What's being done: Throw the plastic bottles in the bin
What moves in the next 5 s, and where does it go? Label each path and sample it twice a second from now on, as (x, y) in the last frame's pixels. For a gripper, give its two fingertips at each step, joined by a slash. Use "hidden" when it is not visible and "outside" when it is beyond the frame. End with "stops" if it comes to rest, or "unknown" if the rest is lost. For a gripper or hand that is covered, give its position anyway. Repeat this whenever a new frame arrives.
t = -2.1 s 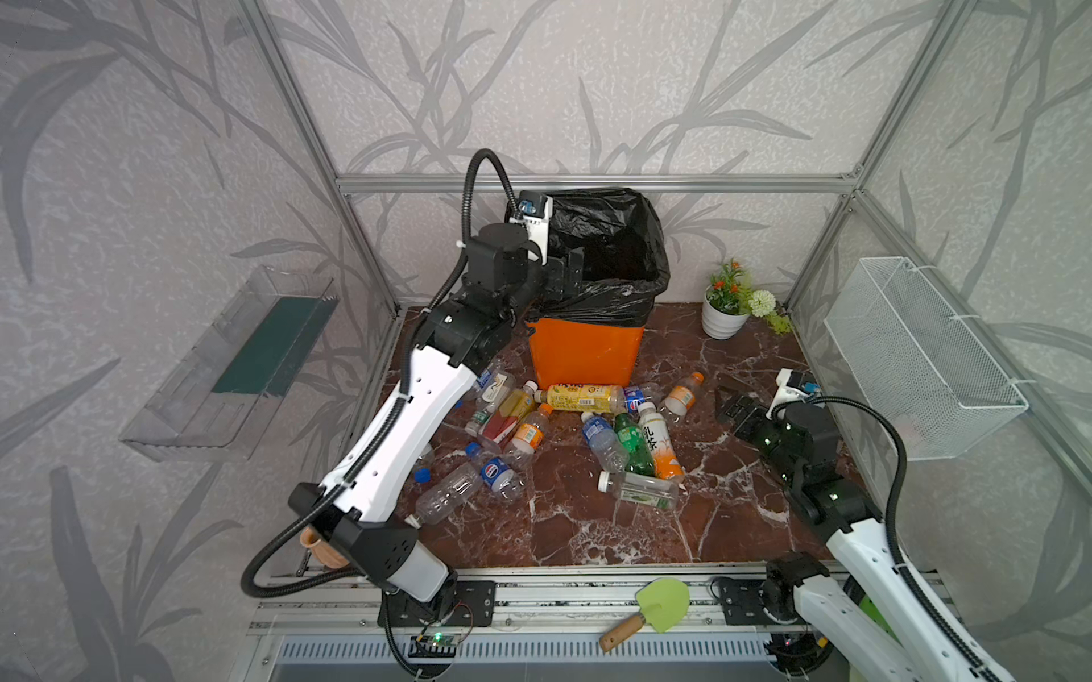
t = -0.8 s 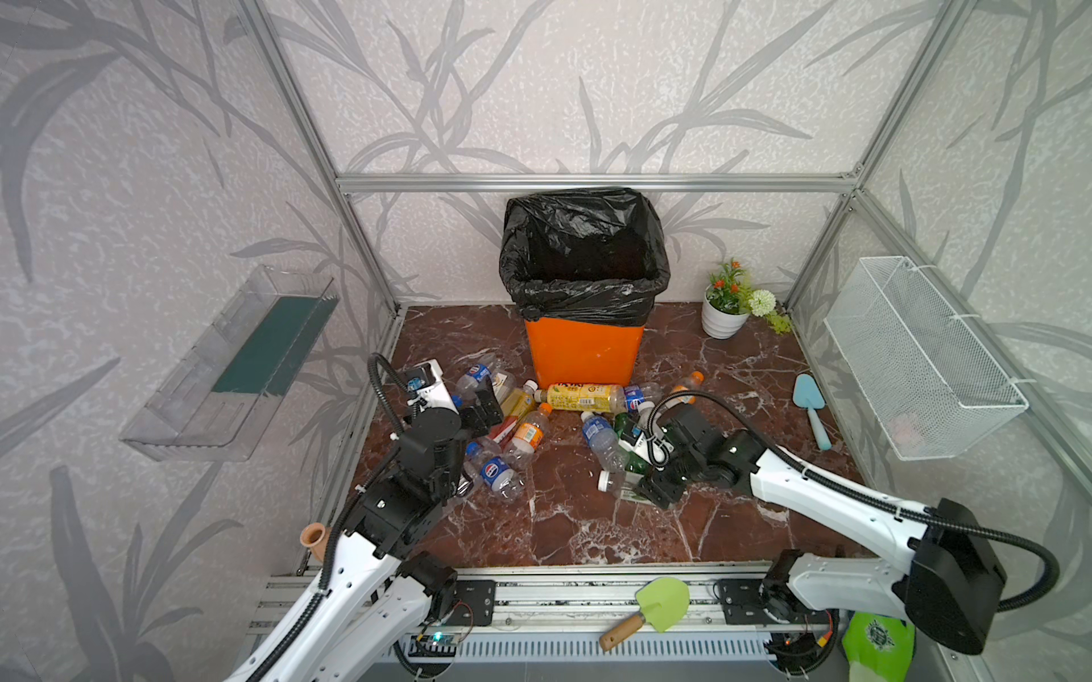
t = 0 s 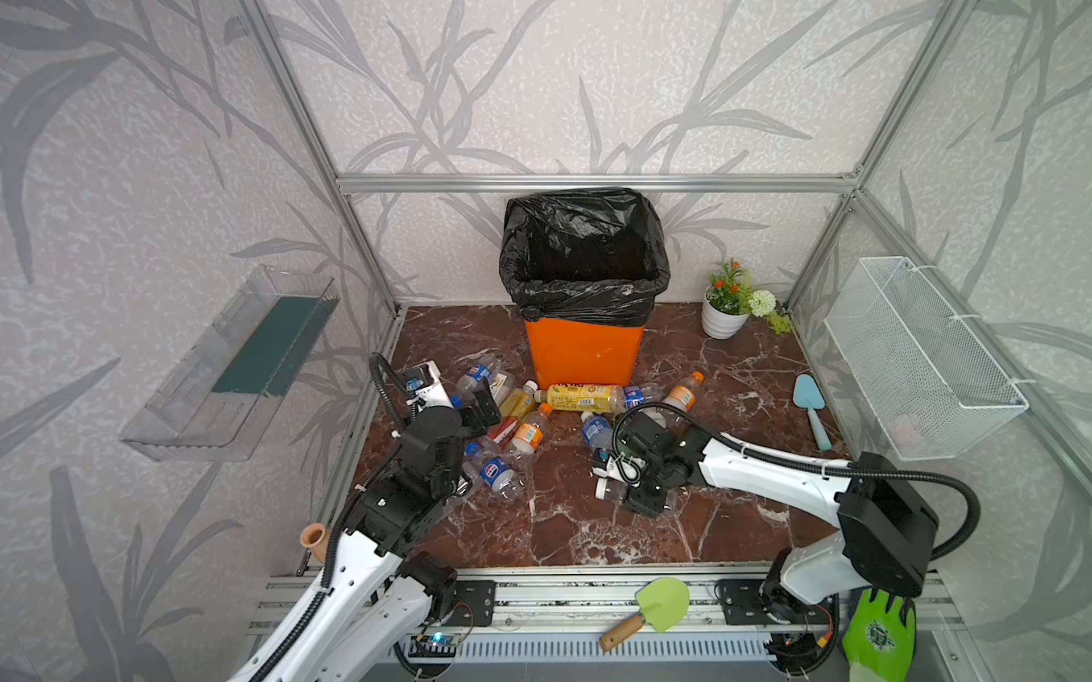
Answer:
clear square bottle with green label: (636, 493) (633, 481) (684, 415) (677, 249) (589, 227) (551, 280) stops
blue-capped water bottle with blue label: hidden hidden hidden hidden hidden hidden (420, 454) (420, 451) (423, 446) (427, 402) (388, 329)
white-capped bottle with blue label: (599, 440) (599, 440) (601, 441) (602, 442) (602, 442) (600, 442) (594, 444) (579, 446) (570, 448) stops
robot's left gripper: (436, 395)/(485, 380) (432, 397)/(481, 381) (429, 398)/(477, 381) (432, 398)/(480, 381) (427, 399)/(476, 380) (392, 423)/(437, 395) (389, 447)/(429, 420) (402, 451)/(435, 429) (416, 453)/(439, 439) (417, 418)/(435, 405) (399, 324)/(422, 318)
robot's right gripper: (627, 513)/(634, 488) (626, 508)/(630, 492) (656, 419)/(669, 403) (688, 274)/(712, 259) (586, 219)/(634, 193) (656, 297)/(705, 279) (707, 389)/(749, 396) (714, 389)/(753, 401) (721, 386)/(758, 401) stops

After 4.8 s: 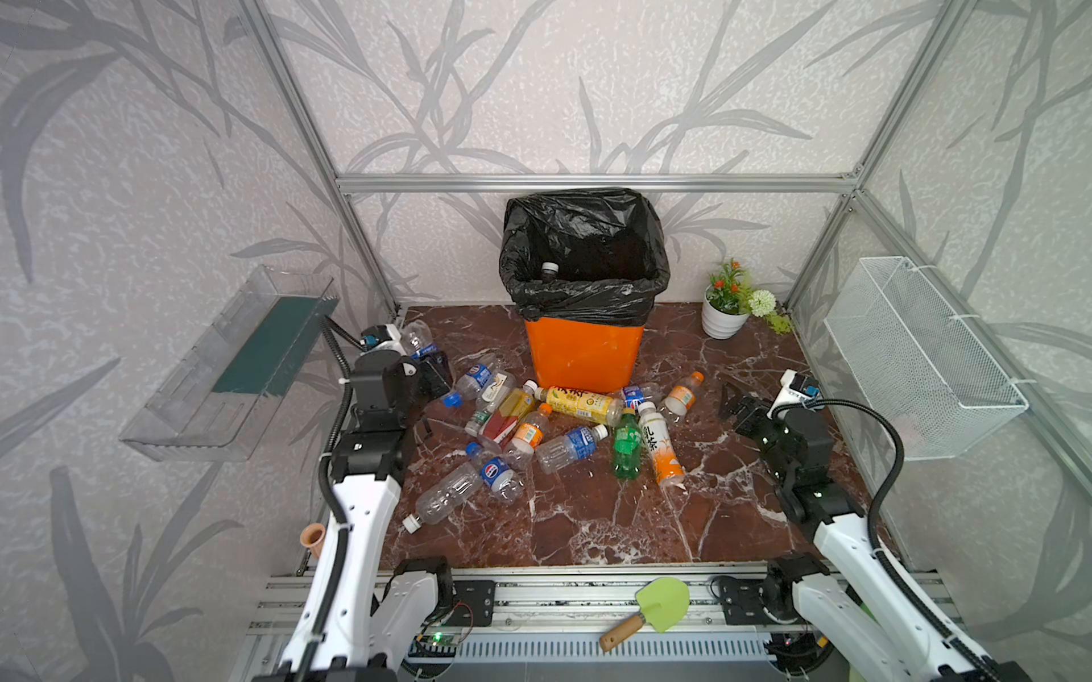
blue-capped water bottle with blue label: (428, 360) (432, 302) (590, 273) hidden hidden hidden hidden hidden hidden hidden hidden
white and orange bottle: (660, 445) (660, 445) (660, 445) (660, 445) (660, 445) (660, 445) (661, 443) (675, 423) (716, 338) (667, 184) hidden
robot's left gripper: (424, 363)/(444, 353) (384, 253)/(407, 248) (526, 210)/(574, 205) (484, 259)/(535, 256) (459, 391)/(505, 383) (464, 402)/(509, 391) stops
robot's right gripper: (726, 383)/(762, 399) (722, 384)/(758, 399) (725, 392)/(761, 406) (711, 401)/(745, 413) (668, 416)/(698, 422) (642, 445)/(671, 441) (646, 455)/(670, 451) (651, 436)/(668, 432) (723, 364)/(743, 359) (617, 200)/(650, 190) (680, 196)/(734, 184)

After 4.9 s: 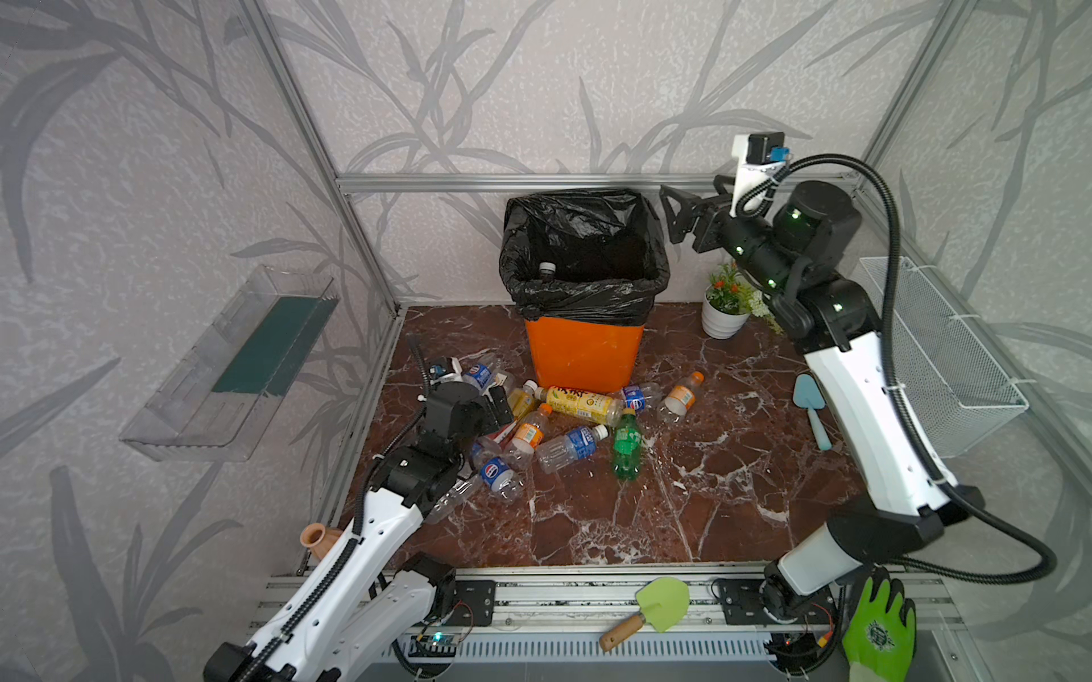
green soda bottle: (626, 445) (626, 445) (626, 445) (626, 445) (630, 443) (658, 421) (758, 329) (578, 205) hidden hidden hidden
robot's left gripper: (458, 404)/(503, 390) (465, 409)/(509, 396) (471, 415)/(514, 402) (470, 414)/(514, 401) (466, 415)/(510, 402) (463, 416)/(508, 402) (451, 420)/(496, 404) (445, 426)/(490, 409) (430, 433)/(476, 412) (421, 497)/(452, 455) (440, 522)/(454, 473)
robot's right gripper: (661, 190)/(712, 180) (678, 346)/(719, 347) (650, 442)/(680, 449) (621, 445)/(651, 450) (612, 451)/(635, 454) (635, 439)/(653, 442) (727, 339)/(750, 331) (577, 207)/(620, 191) (632, 251)/(678, 233) (698, 367)/(739, 373) (713, 387)/(752, 400)

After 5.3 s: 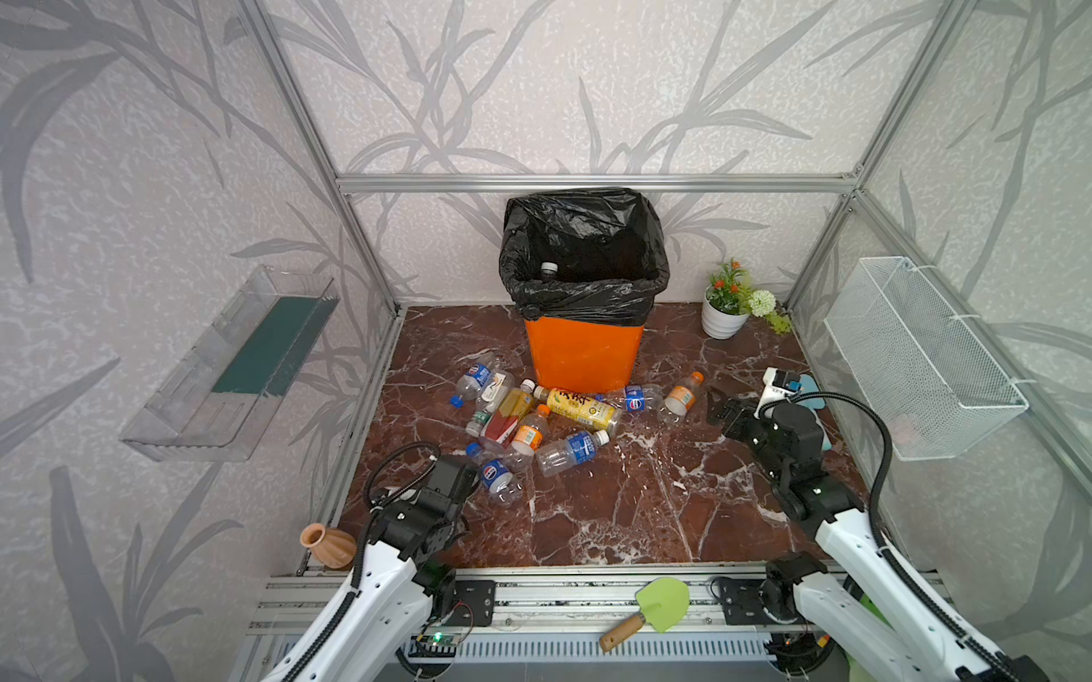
clear unlabelled bottle with white cap: (442, 496) (443, 495) (445, 494) (446, 492) (515, 407) (587, 317) hidden hidden hidden hidden hidden
robot's left gripper: (439, 522)/(450, 473) (435, 516)/(443, 471) (436, 500)/(442, 469) (427, 490)/(432, 465) (364, 313)/(378, 292) (528, 180)/(572, 164) (487, 227)/(537, 217) (456, 370)/(504, 361) (444, 400)/(490, 386) stops
robot's right gripper: (710, 389)/(749, 402) (710, 390)/(747, 404) (710, 390)/(747, 404) (712, 389)/(749, 404) (733, 384)/(770, 401) (723, 394)/(761, 409) (717, 400)/(755, 415) (685, 394)/(718, 410) (671, 385)/(700, 401) (669, 394)/(693, 409) (676, 390)/(691, 400)

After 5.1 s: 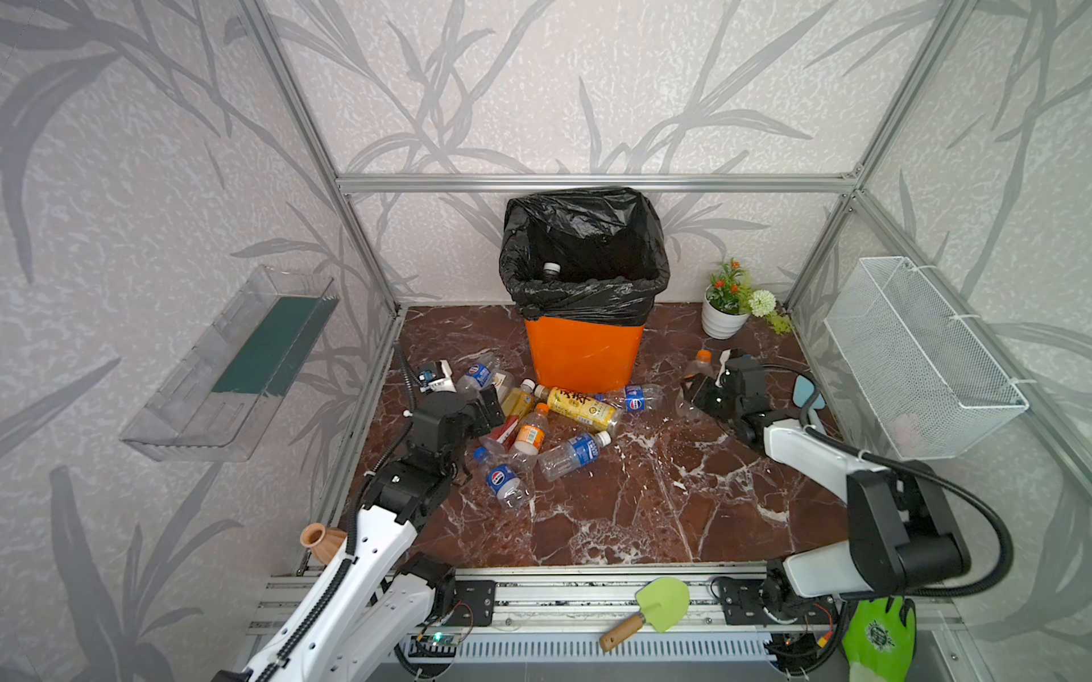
clear bottle with orange cap and label: (694, 384) (768, 288) (606, 246) hidden hidden hidden hidden hidden hidden hidden hidden
white-capped bottle with blue label: (573, 455) (573, 455) (573, 455) (573, 455) (573, 455) (575, 455) (577, 457) (576, 450) (550, 386) (508, 279) (592, 276)
robot's left gripper: (447, 401)/(492, 388) (451, 404)/(496, 390) (466, 408)/(510, 397) (478, 404)/(521, 399) (538, 432)/(575, 453) (554, 445)/(584, 472) (562, 448)/(584, 473) (566, 456)/(581, 474) (530, 380)/(554, 395) (502, 257)/(532, 268) (546, 208)/(596, 222)
robot's right gripper: (683, 382)/(698, 392) (752, 293)/(767, 299) (623, 227)/(657, 228) (683, 269)/(725, 269) (720, 385)/(755, 402) stops

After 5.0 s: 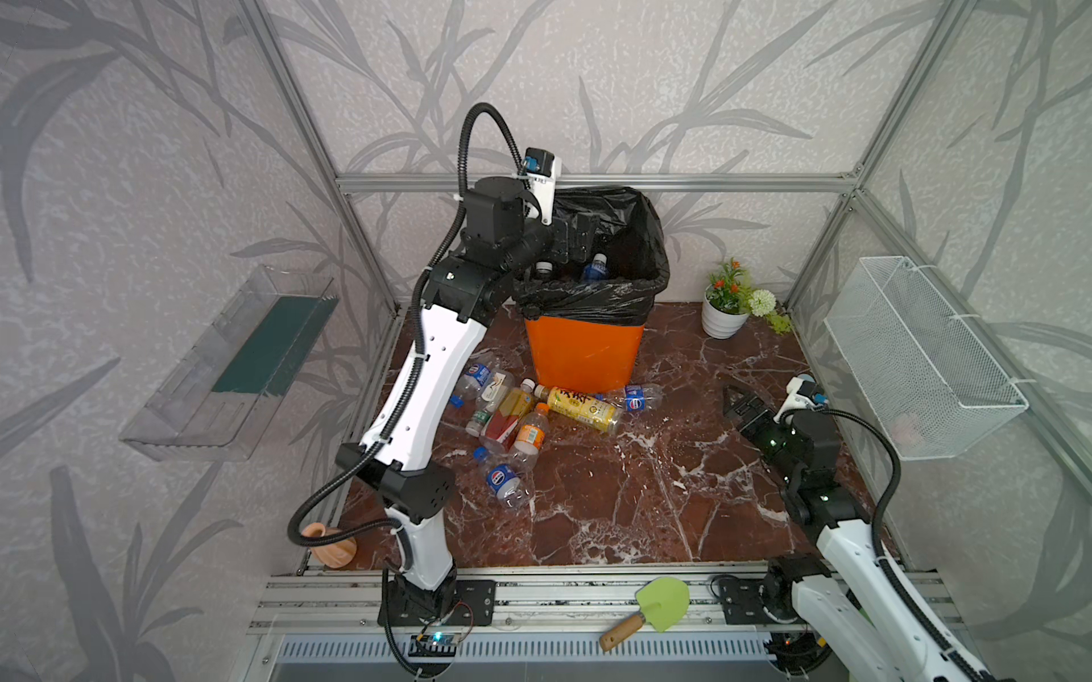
yellow-labelled bottle: (578, 407) (578, 407) (578, 407) (578, 407) (577, 409) (574, 411) (576, 414) (594, 411) (634, 343) (632, 185) hidden
robot's left gripper: (549, 204)/(599, 217) (469, 302)/(524, 308) (416, 411)/(463, 389) (421, 451)/(460, 421) (424, 452)/(462, 422) (423, 452)/(461, 422) (424, 453)/(462, 422) (423, 453)/(461, 423) (418, 454)/(456, 422) (422, 453)/(460, 424) (426, 446)/(465, 419)
robot's right gripper: (726, 387)/(752, 409) (705, 392)/(727, 416) (633, 385)/(662, 391) (592, 407)/(624, 391) (581, 426)/(607, 404) (575, 434)/(597, 410) (581, 434)/(595, 417) (599, 441)/(612, 424) (656, 401)/(675, 382) (637, 233)/(661, 217) (617, 260)/(662, 240)

